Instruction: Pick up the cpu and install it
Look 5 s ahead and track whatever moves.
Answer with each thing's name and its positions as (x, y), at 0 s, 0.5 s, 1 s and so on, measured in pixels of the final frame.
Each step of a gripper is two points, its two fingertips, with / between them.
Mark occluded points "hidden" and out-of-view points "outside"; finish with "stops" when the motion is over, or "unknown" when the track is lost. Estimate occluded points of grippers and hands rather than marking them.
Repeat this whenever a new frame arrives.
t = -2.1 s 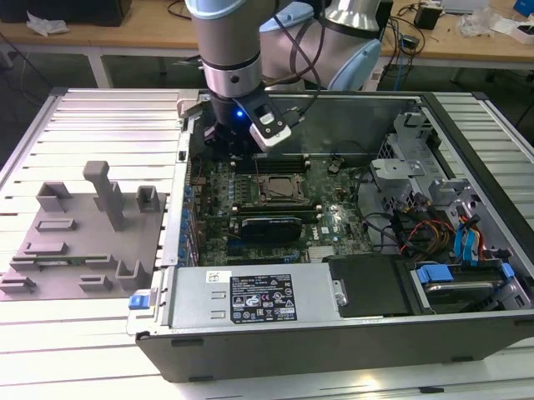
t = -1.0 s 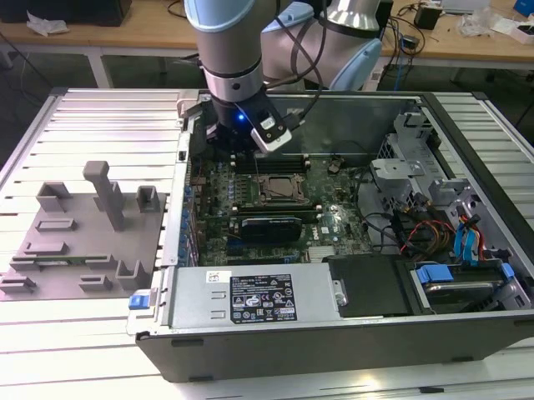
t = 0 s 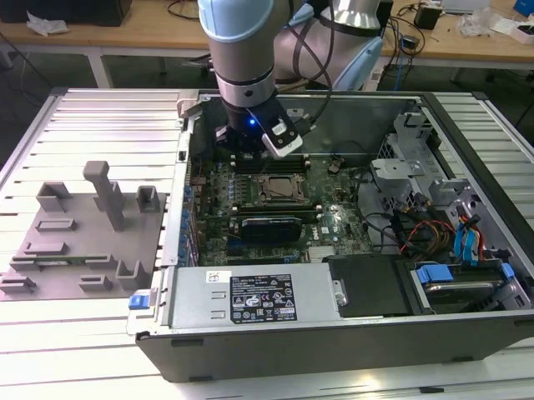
metal CPU socket lever: (265, 165) (268, 166) (271, 167) (274, 168) (274, 168) (275, 169) (275, 170) stops
gripper: (259, 162)/(259, 162) (262, 164)/(261, 164) (263, 166)/(263, 166) (266, 169)/(266, 169) (272, 169)/(272, 169) (275, 166)/(275, 166) (276, 164)/(275, 164) (276, 167)/(276, 167) (278, 170)/(278, 170) stops

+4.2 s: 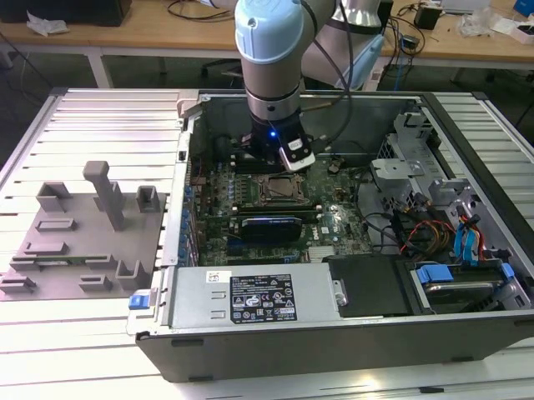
gripper: (279, 170)/(278, 170) (281, 171)/(281, 171) (281, 170)/(281, 170) (282, 171)/(281, 171) (282, 171)/(281, 171) (282, 169)/(282, 169) (283, 165)/(282, 165) (284, 161)/(283, 161) (285, 158)/(284, 158) stops

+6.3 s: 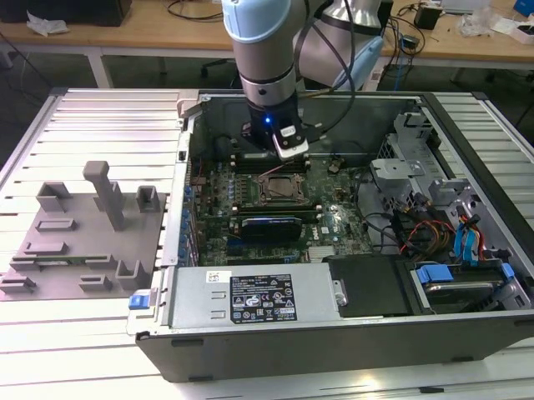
gripper: (282, 162)/(282, 162) (281, 167)/(281, 167) (281, 168)/(281, 168) (281, 171)/(281, 171) (281, 171)/(281, 171) (281, 171)/(281, 171) (281, 171)/(281, 171) (281, 172)/(281, 172) (281, 175)/(280, 175) (280, 172)/(280, 172) (280, 170)/(280, 170)

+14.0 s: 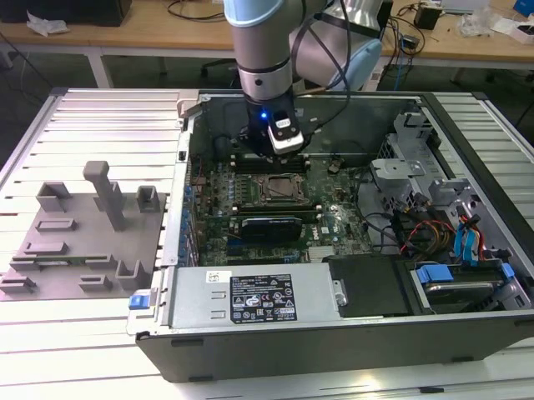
gripper: (277, 171)/(276, 171) (271, 171)/(270, 171) (272, 172)/(272, 172) (274, 171)/(274, 171) (275, 172)/(275, 172) (277, 173)/(277, 173) (278, 178)/(278, 178) (279, 184)/(278, 184) (281, 188)/(280, 188) (284, 189)/(284, 189) (286, 181)/(285, 181)

